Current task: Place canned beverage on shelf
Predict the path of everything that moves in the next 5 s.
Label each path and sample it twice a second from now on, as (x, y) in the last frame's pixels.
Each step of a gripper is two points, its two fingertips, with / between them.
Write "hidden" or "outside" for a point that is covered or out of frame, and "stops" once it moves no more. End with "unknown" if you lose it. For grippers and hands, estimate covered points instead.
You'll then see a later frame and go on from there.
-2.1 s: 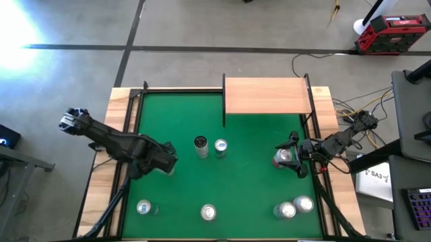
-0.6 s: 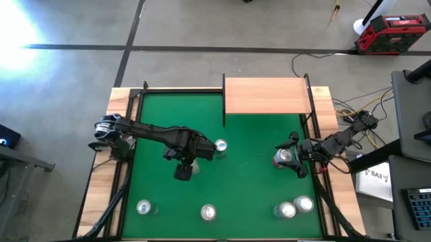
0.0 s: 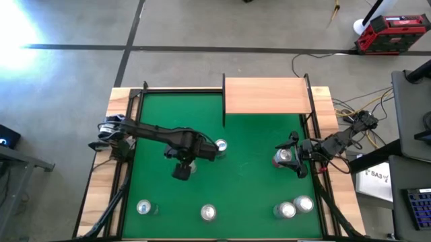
robot's left gripper: (186, 167)/(190, 155) (185, 168)/(195, 152) (190, 178)/(206, 166) (196, 203)/(216, 198) (192, 215)/(213, 212) (195, 213)/(215, 210) (201, 217)/(220, 215) (199, 219)/(217, 217) (199, 216)/(214, 216) (208, 198)/(220, 206) (216, 177)/(223, 189)

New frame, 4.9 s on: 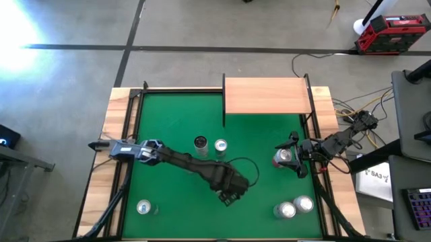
robot's left gripper: (215, 182)/(223, 193) (220, 169)/(222, 182) (219, 164)/(217, 177) (219, 164)/(216, 177) (219, 163)/(217, 179) (216, 160)/(218, 178) (216, 154)/(219, 171) (197, 146)/(204, 161) (148, 167)/(166, 167) (136, 197)/(154, 191) (133, 209)/(151, 205)

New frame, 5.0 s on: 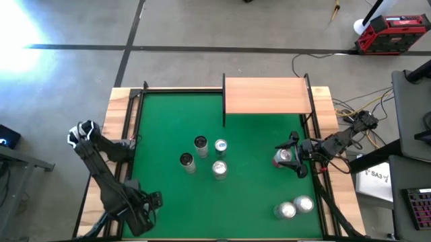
robot's left gripper: (133, 210)/(152, 205) (140, 212)/(155, 208) (142, 210)/(153, 209) (153, 207)/(164, 204) (166, 199)/(175, 194) (174, 191)/(182, 183) (173, 189)/(180, 179) (173, 188)/(179, 177) (173, 187)/(179, 177) stops

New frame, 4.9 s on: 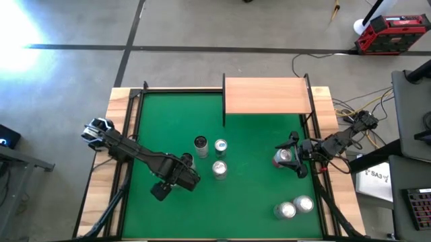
robot's left gripper: (171, 187)/(181, 175) (167, 185)/(186, 181) (165, 178)/(182, 184) (171, 179)/(180, 182) (173, 180)/(184, 183) (176, 178)/(187, 180) (174, 178)/(185, 178) (172, 179)/(184, 179) (171, 178)/(189, 180) (162, 156)/(177, 163) (165, 129)/(170, 144)

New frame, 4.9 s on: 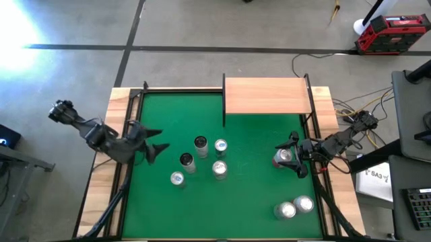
robot's left gripper: (163, 132)/(170, 144) (166, 130)/(169, 145) (169, 136)/(171, 151) (171, 138)/(173, 154) (171, 138)/(173, 154) (167, 135)/(168, 151) stops
robot's right gripper: (278, 163)/(275, 149) (278, 163)/(275, 149) (278, 163)/(275, 149) (278, 163)/(275, 149) (278, 163)/(275, 149) (278, 163)/(275, 149) (278, 163)/(275, 149) (278, 163)/(275, 149) (277, 163)/(275, 149) (278, 163)/(276, 148) (278, 149)/(278, 137)

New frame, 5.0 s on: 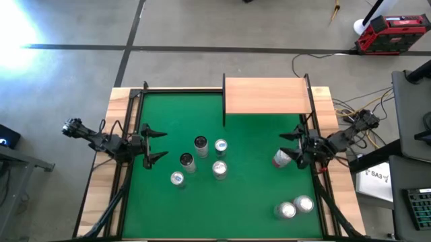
robot's right gripper: (278, 149)/(278, 137) (264, 144)/(269, 134) (248, 146)/(254, 145) (237, 147)/(246, 145) (230, 153)/(242, 150) (226, 152)/(239, 148) (220, 154)/(233, 148) (217, 154)/(229, 146) (217, 153)/(227, 144) stops

